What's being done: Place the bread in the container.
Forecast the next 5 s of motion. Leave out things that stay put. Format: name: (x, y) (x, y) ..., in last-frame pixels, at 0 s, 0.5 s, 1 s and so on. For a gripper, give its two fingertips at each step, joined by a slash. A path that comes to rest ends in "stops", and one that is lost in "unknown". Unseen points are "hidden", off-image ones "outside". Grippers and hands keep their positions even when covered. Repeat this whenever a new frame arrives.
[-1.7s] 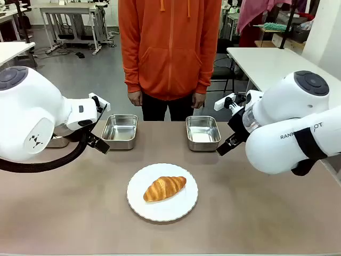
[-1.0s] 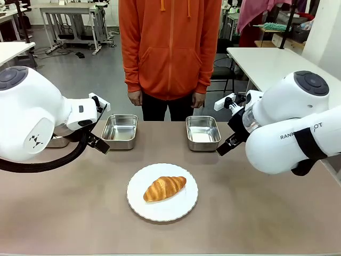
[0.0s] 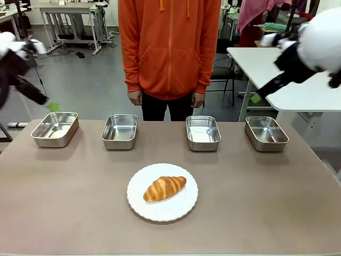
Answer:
robot's left gripper: (61, 111)/(52, 103) (11, 117)/(15, 106) (19, 116)/(22, 105) outside outside outside (2, 82)/outside stops
robot's right gripper: (266, 94)/(250, 101) (285, 96)/(280, 105) (287, 94)/(281, 104) (309, 76)/(303, 81) (317, 72)/(312, 73) stops

